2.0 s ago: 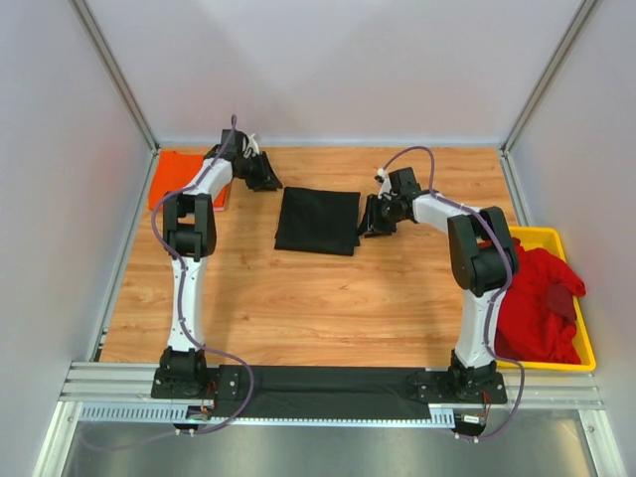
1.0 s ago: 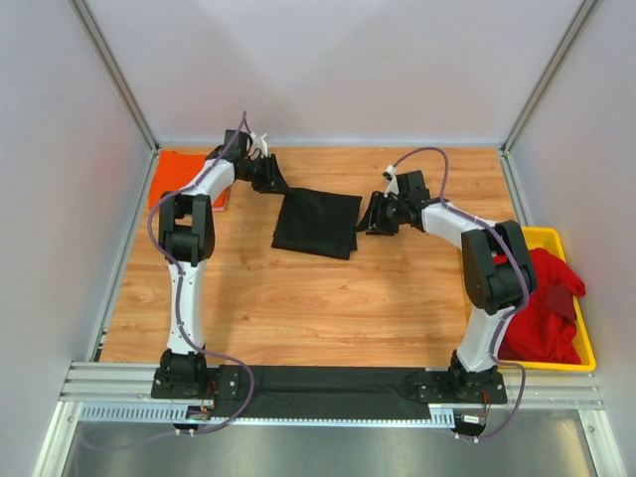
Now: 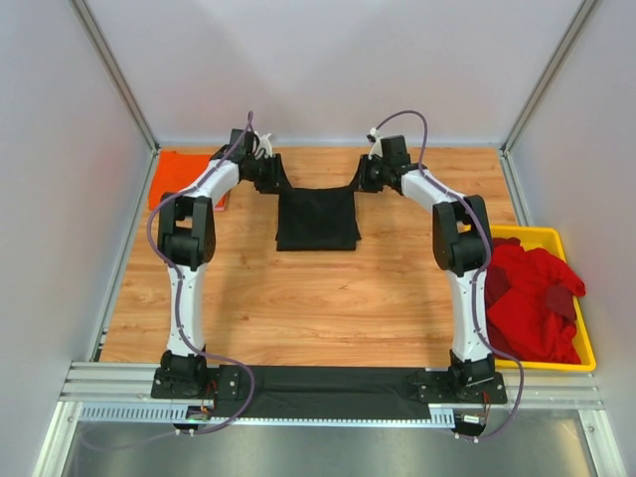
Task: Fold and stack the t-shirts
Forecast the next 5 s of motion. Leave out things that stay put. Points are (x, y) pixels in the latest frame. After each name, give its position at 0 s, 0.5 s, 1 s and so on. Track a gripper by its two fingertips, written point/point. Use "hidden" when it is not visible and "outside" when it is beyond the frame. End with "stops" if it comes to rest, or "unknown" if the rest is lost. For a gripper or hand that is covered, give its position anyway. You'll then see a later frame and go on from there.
folded black t-shirt: (317, 218) (308, 214) (303, 212) (303, 212) (306, 219) (315, 237) (320, 245) stops
robot's left gripper: (286, 192)/(293, 190) (271, 191)/(280, 187) (269, 183)/(279, 179) (265, 233)/(276, 228) (273, 240)/(274, 240) (275, 269)/(283, 266) (282, 220)/(287, 218) (278, 204)/(283, 201) (278, 219)/(284, 216) (290, 215)/(295, 213) (274, 198)/(280, 195)
robot's right gripper: (351, 188)/(352, 188) (347, 188)/(352, 189) (345, 201)/(356, 203) (332, 219)/(345, 219) (339, 231)/(341, 231) (354, 257)/(354, 257) (359, 268)/(359, 268) stops

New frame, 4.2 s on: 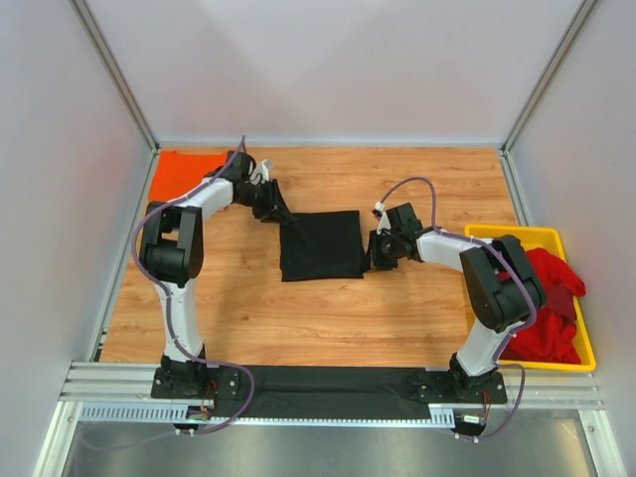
folded black t-shirt: (321, 245) (321, 245) (322, 245) (322, 246) (321, 246) (320, 246) (320, 247) (318, 247) (294, 239) (255, 210) (215, 182)
robot's left gripper: (288, 221)/(293, 218) (281, 208)/(286, 205) (271, 224)/(279, 221) (275, 239)/(288, 234) (280, 244)/(293, 239) (278, 244)/(291, 240) (285, 243)/(296, 239) (294, 240)/(294, 240) (266, 232)/(266, 232) (237, 185)/(237, 185) (192, 164)/(192, 164)
robot's right gripper: (361, 270)/(361, 270) (361, 270)/(361, 270) (362, 271)/(363, 271) (357, 257)/(370, 258) (358, 259)/(368, 260) (358, 262)/(359, 262) (357, 263)/(358, 263) (355, 261)/(361, 262) (358, 240)/(369, 241) (360, 233)/(371, 233) (362, 229)/(373, 229)

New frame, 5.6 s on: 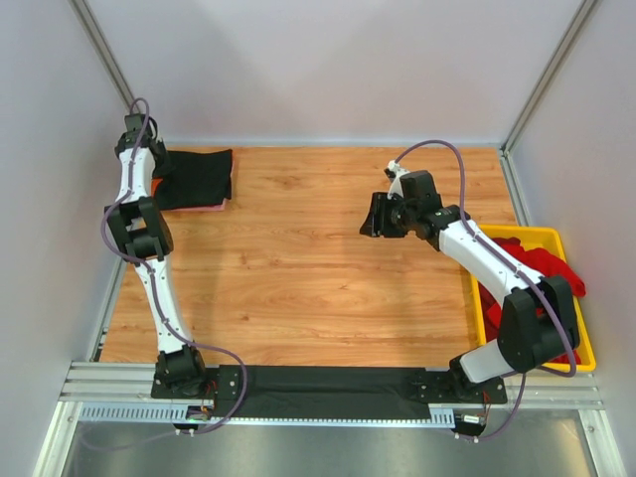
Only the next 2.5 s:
robot's left gripper: (168, 176)/(168, 176) (159, 176)/(175, 168) (173, 176)/(187, 169) (166, 180)/(174, 175) (165, 168)/(177, 159) (249, 218)/(274, 219)
robot's right gripper: (361, 231)/(373, 231) (363, 232)/(375, 232) (364, 232)/(376, 232) (364, 229)/(376, 229) (365, 234)/(383, 235) (388, 240)/(420, 241)

